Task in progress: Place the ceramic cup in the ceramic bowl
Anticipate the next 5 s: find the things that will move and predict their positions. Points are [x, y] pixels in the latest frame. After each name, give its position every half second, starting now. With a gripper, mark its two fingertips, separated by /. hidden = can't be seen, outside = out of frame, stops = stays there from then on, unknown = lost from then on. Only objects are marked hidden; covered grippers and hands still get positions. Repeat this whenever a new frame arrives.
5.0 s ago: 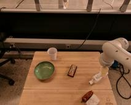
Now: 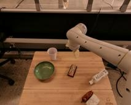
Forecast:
robot gripper: [66, 46]/[77, 58] [64, 46]/[75, 58] [62, 47]/[73, 57] [60, 47]/[71, 57] [58, 47]/[69, 56] [56, 47]/[67, 56] [55, 47]/[66, 54] [56, 44]/[67, 52] [57, 44]/[68, 52] [55, 47]/[67, 55] [54, 52]/[65, 57]

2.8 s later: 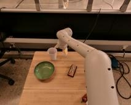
translucent white cup: [53, 54] [53, 54] [54, 54] [54, 54] [54, 54] [54, 54] [54, 55] [54, 56] [54, 56] [53, 57] [52, 56]
robot gripper: [55, 48]/[66, 55] [56, 45]/[67, 53] [57, 44]/[68, 52] [56, 46]/[68, 54] [54, 50]/[66, 56] [54, 53]/[64, 58] [55, 55]/[61, 58] [55, 56]/[58, 57] [55, 55]/[57, 56] [54, 56]/[56, 57] [53, 55]/[55, 56]

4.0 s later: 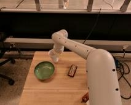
translucent white cup: [54, 56] [53, 57] [52, 56] [50, 53] [48, 55] [47, 58] [46, 61] [44, 62] [43, 64] [42, 65] [42, 65]
robot gripper: [55, 55]/[57, 56] [54, 56]/[56, 57] [53, 55]/[55, 56] [52, 52]/[54, 53] [50, 54]/[52, 55] [49, 57]/[51, 58] [47, 60]/[50, 60] [46, 61]/[48, 62] [45, 63]/[47, 64] [44, 64]/[46, 64] [44, 64]/[46, 65]

